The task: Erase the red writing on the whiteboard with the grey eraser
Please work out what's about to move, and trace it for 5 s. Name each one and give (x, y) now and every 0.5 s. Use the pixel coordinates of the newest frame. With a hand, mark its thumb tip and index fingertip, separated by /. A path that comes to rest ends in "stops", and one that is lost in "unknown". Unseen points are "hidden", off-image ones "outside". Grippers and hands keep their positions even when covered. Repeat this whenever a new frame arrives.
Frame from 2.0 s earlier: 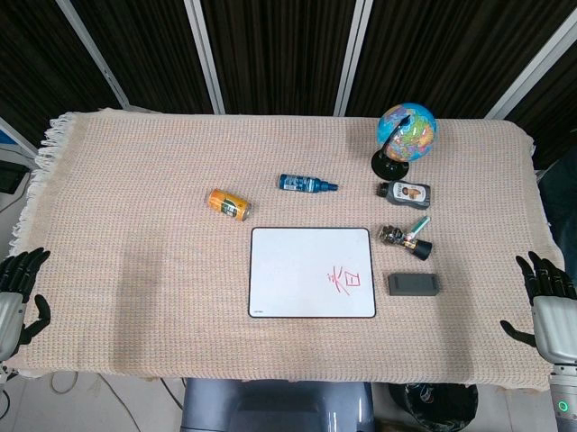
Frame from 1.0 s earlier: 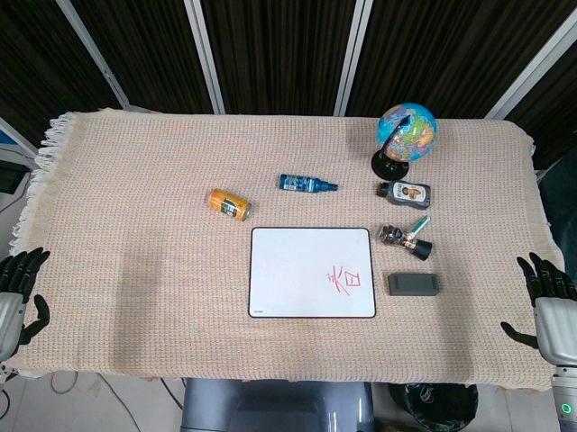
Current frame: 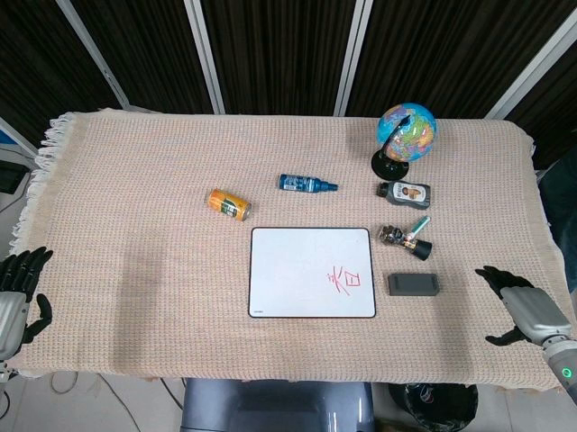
grey eraser: (414, 284) (414, 284) (414, 284) (414, 284) (413, 285) (412, 286) (407, 282) (380, 272) (350, 267) (342, 267) (343, 275)
right robot hand: (486, 338)/(476, 270) (447, 316)/(435, 253) (414, 307)/(403, 250) (403, 305)/(395, 266) (404, 298)/(398, 271) (403, 297)/(399, 274) (399, 294)/(394, 271) (375, 285)/(367, 263) (344, 280)/(335, 258) (337, 281)/(327, 258) (338, 287)/(328, 265)

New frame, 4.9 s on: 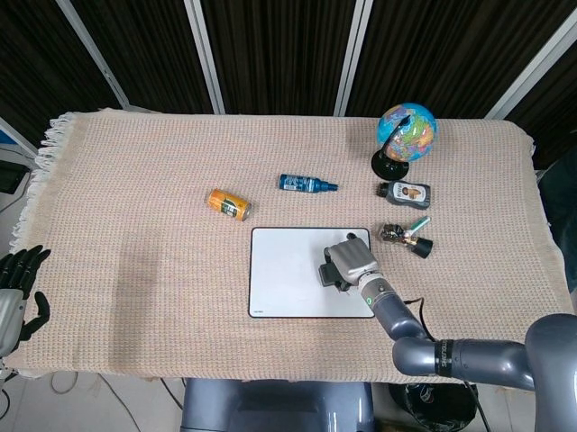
grey eraser: (343, 272) (345, 286) (349, 281) (352, 266) (351, 278) (352, 302) (351, 283) (351, 266) (369, 262) (408, 273) (421, 280)
right robot hand: (337, 284)/(327, 263) (340, 299)/(330, 276) (343, 293)/(334, 272) (345, 278)/(336, 257) (344, 291)/(335, 269) (347, 315)/(337, 293) (345, 296)/(336, 274) (345, 279)/(337, 257) (362, 275)/(355, 251) (400, 285)/(395, 261) (411, 293)/(408, 262)

